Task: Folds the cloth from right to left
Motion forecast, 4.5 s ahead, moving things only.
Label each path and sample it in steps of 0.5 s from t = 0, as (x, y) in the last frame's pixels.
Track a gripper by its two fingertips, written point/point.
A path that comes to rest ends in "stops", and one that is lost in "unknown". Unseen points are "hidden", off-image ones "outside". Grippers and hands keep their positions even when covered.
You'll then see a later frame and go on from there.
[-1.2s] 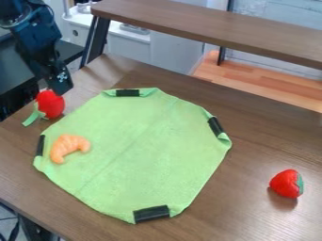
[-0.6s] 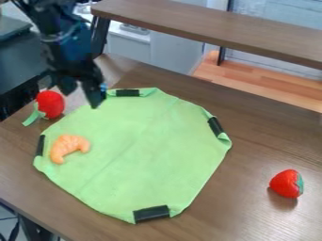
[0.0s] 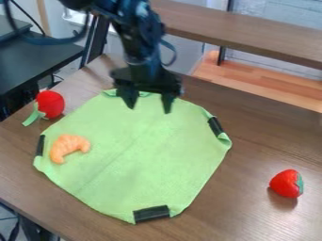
green cloth with black tabs: (136, 151) (136, 151) (136, 151) (136, 151) (140, 150) (147, 151) (148, 151) (142, 152) (132, 151) (117, 147)
orange toy croissant: (68, 147) (68, 147) (68, 147) (68, 147) (73, 147) (81, 146) (87, 146) (89, 146) (89, 146) hidden
black robot gripper: (131, 109)/(168, 113) (175, 113)/(210, 113) (196, 119)/(229, 116) (206, 129)/(237, 127) (211, 131)/(233, 129) (221, 129)/(232, 127) (208, 113)/(217, 112) (171, 111)/(180, 110) (126, 114)/(135, 114) (85, 110)/(92, 110)

